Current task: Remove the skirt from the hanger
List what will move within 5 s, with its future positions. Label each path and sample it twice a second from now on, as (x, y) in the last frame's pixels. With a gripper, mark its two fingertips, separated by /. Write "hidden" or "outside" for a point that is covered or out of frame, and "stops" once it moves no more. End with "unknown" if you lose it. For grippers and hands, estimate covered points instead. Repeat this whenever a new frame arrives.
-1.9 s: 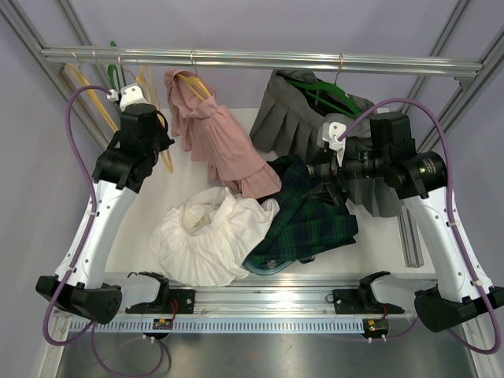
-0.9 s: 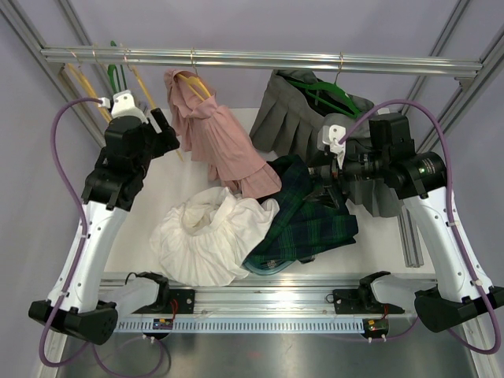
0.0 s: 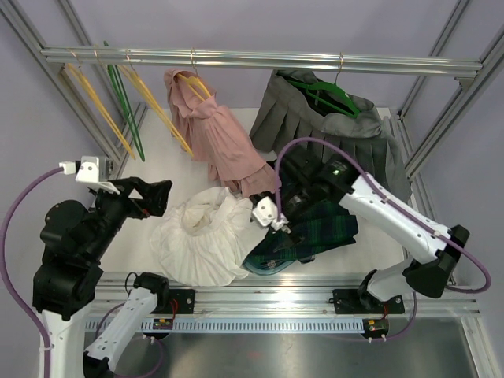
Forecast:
pink skirt: (220, 140) (220, 140) (220, 140) (218, 138) (216, 137) stops
white skirt: (211, 235) (211, 235) (211, 235) (222, 228) (238, 219) (284, 183) (290, 189) (290, 197) (286, 207) stops
robot's left gripper: (139, 178)/(170, 180) (122, 200)/(155, 195) (113, 208)/(146, 201) (112, 210)/(144, 203) (105, 207)/(138, 199) (108, 199)/(141, 192) (109, 196)/(143, 189) (112, 196)/(145, 189) (124, 197)/(155, 190) (131, 197)/(161, 191) (136, 195)/(165, 189)
robot's right gripper: (274, 249)/(252, 222) (225, 248)/(210, 221) (220, 240)/(211, 223) (210, 219)/(210, 219) (246, 157)/(246, 157) (309, 102)/(309, 102) (316, 129)/(316, 129) (294, 195)/(294, 195) (279, 225)/(279, 225) (288, 224)/(283, 199) (258, 177)/(267, 149)

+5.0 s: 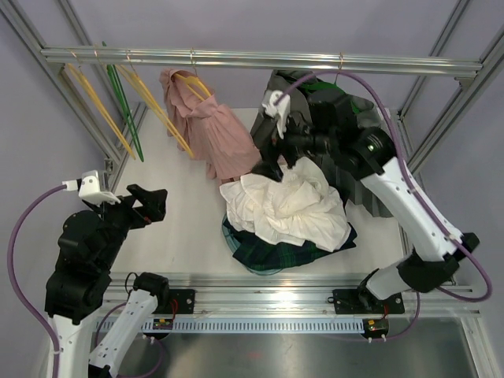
pink skirt: (216, 135) (217, 135) (218, 135) (213, 132) (212, 130) (214, 130) (223, 130) (228, 130) (232, 132) (233, 133) (238, 134)
yellow hanger: (198, 94) (198, 94) (198, 94) (196, 92) (196, 91) (198, 91) (207, 91) (211, 90) (214, 90) (216, 92) (222, 93)
robot's left gripper: (136, 196)/(165, 189) (136, 201)/(164, 195) (136, 205)/(164, 199) stops
robot's right gripper: (253, 171)/(263, 144) (208, 104)/(230, 92) (201, 100)/(216, 89) (209, 106)/(209, 105) (210, 104)/(210, 103) (213, 107)/(214, 107) (222, 105)/(223, 105) (226, 103)/(227, 102) (231, 101)/(231, 100) (232, 104)/(233, 103) (241, 104)/(242, 104)

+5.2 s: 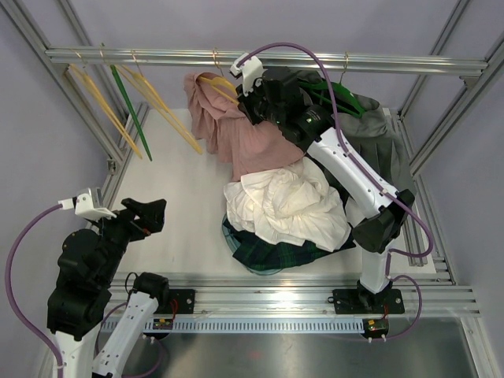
pink skirt: (241, 134) (236, 134) (232, 134) (233, 128) (239, 131) (245, 135) (246, 163) (236, 183) (232, 192) (232, 194) (236, 193)
yellow hanger: (225, 93) (220, 94) (218, 90) (219, 81) (226, 91) (233, 102) (240, 144) (233, 173) (218, 183) (221, 184) (236, 179)
robot's left gripper: (137, 207)/(164, 199) (139, 203)/(165, 195) (139, 204)/(164, 196) (138, 204)/(164, 197) (140, 205)/(166, 198) (148, 202)/(173, 198) (156, 195)/(181, 199) (184, 200)/(199, 192) (187, 205)/(195, 199) (175, 207)/(175, 207) (161, 210)/(161, 210)
robot's right gripper: (242, 103)/(242, 103) (235, 106)/(236, 105) (227, 93)/(227, 92) (230, 92)/(231, 91) (247, 96)/(248, 95) (258, 110)/(258, 108) (268, 144)/(268, 143) (253, 174)/(253, 173) (243, 176)/(243, 175) (245, 177)/(245, 176) (260, 176)/(260, 174)

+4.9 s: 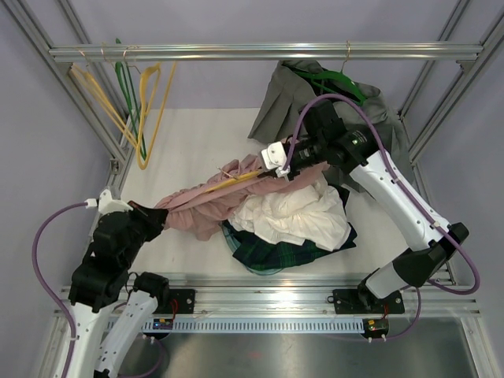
pink skirt: (236, 194) (236, 189) (249, 185) (247, 180) (249, 186) (241, 198) (240, 199) (236, 198) (230, 197) (224, 196) (220, 194)
yellow hanger: (235, 180) (240, 173) (242, 156) (224, 146) (211, 166) (197, 198) (197, 197) (194, 198) (190, 201) (186, 203) (169, 211)
robot's left gripper: (163, 210)/(163, 210) (163, 204)/(163, 204) (170, 197)/(170, 197) (164, 201)/(171, 198) (128, 205)/(161, 213) (174, 199)/(197, 222) (188, 205)/(188, 206) (175, 204)/(176, 204) (182, 201)/(182, 201) (183, 200)/(183, 200) (176, 205)/(176, 205)
robot's right gripper: (259, 173)/(258, 172) (267, 164)/(267, 163) (270, 155)/(270, 154) (251, 145)/(251, 144) (235, 151)/(235, 150) (218, 179)/(218, 178) (219, 180)/(218, 179) (207, 161)/(209, 132) (206, 183)/(218, 161) (197, 186)/(209, 172) (205, 159)/(205, 159)

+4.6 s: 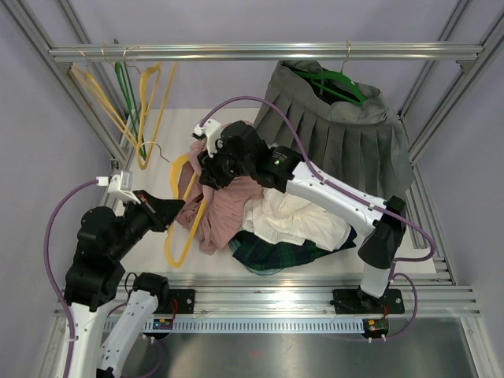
pink skirt: (223, 195) (219, 193) (215, 192) (215, 209) (209, 224) stops
yellow hanger: (185, 203) (163, 214) (141, 225) (140, 224) (160, 206) (187, 207) (212, 213) (219, 214) (228, 216) stops
robot's left gripper: (183, 200)/(183, 200) (168, 211)/(168, 211) (129, 241)/(130, 241) (115, 254)/(116, 254) (144, 218)/(144, 218) (180, 216)/(180, 216) (194, 219)/(195, 219) (197, 221)/(197, 221) (179, 187)/(199, 226) (211, 174)/(217, 210) (229, 191)/(230, 205)
robot's right gripper: (201, 181)/(206, 176) (215, 144)/(215, 144) (220, 142)/(220, 142) (216, 158)/(216, 158) (221, 217)/(216, 202) (265, 199)/(255, 172) (270, 202)/(261, 179) (269, 197)/(269, 197) (283, 198)/(283, 198) (281, 195)/(281, 195) (278, 194)/(278, 194)

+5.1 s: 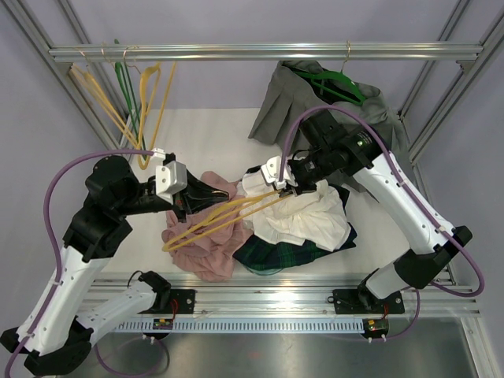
pink skirt: (207, 227) (207, 227) (207, 227) (207, 227) (207, 227) (207, 227) (207, 227) (208, 227) (207, 228) (195, 227) (183, 216)
yellow hanger: (225, 216) (234, 201) (243, 161) (252, 110) (239, 99) (230, 100) (225, 100) (221, 99) (219, 99) (219, 98) (222, 91)
robot's left gripper: (229, 196)/(229, 196) (204, 173)/(219, 201) (127, 173)/(161, 194) (126, 203)/(155, 209) (135, 207)/(162, 210) (141, 210)/(168, 212) (166, 212)/(192, 205) (181, 224)/(202, 210) (199, 219)/(201, 217) (174, 200)/(174, 200) (187, 143)/(188, 143)
robot's right gripper: (279, 194)/(279, 194) (283, 195)/(283, 195) (291, 163)/(291, 163) (282, 124)/(282, 124) (261, 121)/(261, 121) (245, 132)/(245, 132) (237, 139)/(250, 132) (243, 155)/(265, 132) (281, 175)/(290, 145) (309, 170)/(323, 143) (325, 157)/(345, 134)

